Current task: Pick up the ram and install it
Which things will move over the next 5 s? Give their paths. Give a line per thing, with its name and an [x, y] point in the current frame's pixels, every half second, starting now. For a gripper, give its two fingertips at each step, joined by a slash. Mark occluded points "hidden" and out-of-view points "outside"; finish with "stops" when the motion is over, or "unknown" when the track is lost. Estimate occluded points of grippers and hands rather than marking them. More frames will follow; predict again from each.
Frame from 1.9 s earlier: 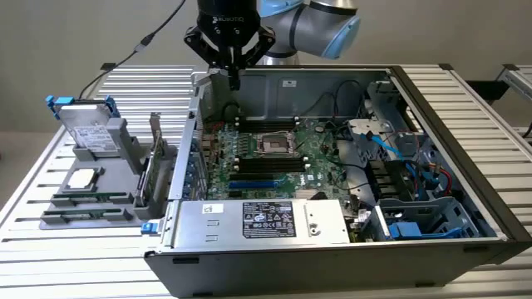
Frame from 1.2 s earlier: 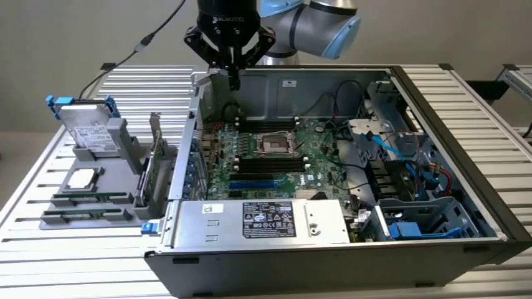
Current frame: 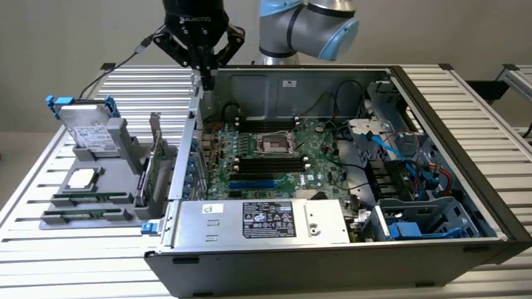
gripper: [208, 87]/[208, 87] [194, 87]/[193, 87] [179, 87]/[179, 87] [165, 87]/[165, 87] [151, 88]/[151, 88] [138, 90]/[138, 90] [130, 94]/[130, 94] [123, 98]/[123, 98] [117, 100]/[117, 100] [112, 104]/[112, 104] [105, 107]/[105, 107]

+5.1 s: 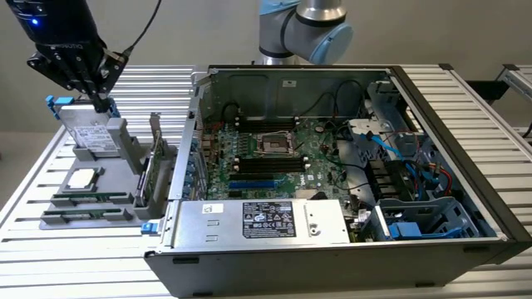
gripper: [104, 108]/[104, 108] [98, 111]/[98, 111] [93, 116]/[93, 116] [88, 123]/[88, 123] [84, 129]/[84, 129] [80, 134]/[80, 134] [77, 140]/[77, 140] [73, 144]/[73, 144] [71, 147]/[71, 147] [71, 150]/[71, 150] [71, 152]/[71, 152]

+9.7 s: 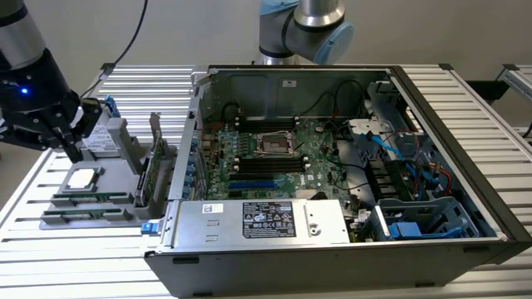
gripper: [77, 157]/[77, 157] [77, 157]/[77, 157] [78, 157]/[78, 157] [78, 159]/[78, 159] [79, 162]/[78, 162] [79, 164]/[79, 164] [79, 166]/[79, 166] [80, 168]/[80, 168] [80, 170]/[80, 170] stops

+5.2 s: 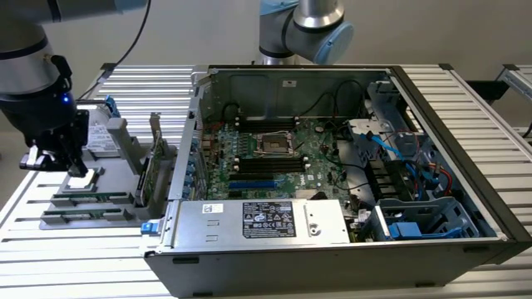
gripper: [79, 174]/[79, 174] [78, 176]/[78, 176] [77, 178]/[77, 178] [77, 178]/[77, 178] [77, 178]/[77, 178] [77, 178]/[76, 178] [79, 174]/[74, 183] [77, 175]/[71, 187] [77, 178]/[71, 191] [79, 183]/[73, 196] [80, 189]/[75, 202]

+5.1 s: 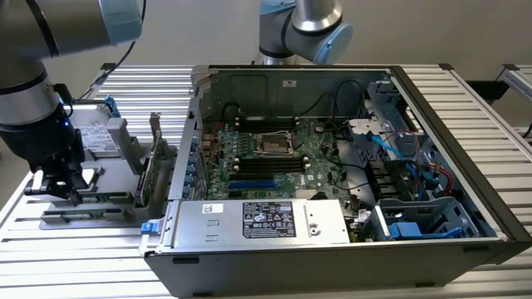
gripper: [80, 190]/[75, 203] [82, 195]/[77, 208] [84, 199]/[79, 212] [86, 201]/[82, 214] [89, 204]/[84, 217] [91, 207]/[86, 219] [92, 208]/[87, 221] [93, 208]/[89, 221] [93, 208]/[89, 221] [92, 212]/[90, 217] [92, 213]/[91, 215]

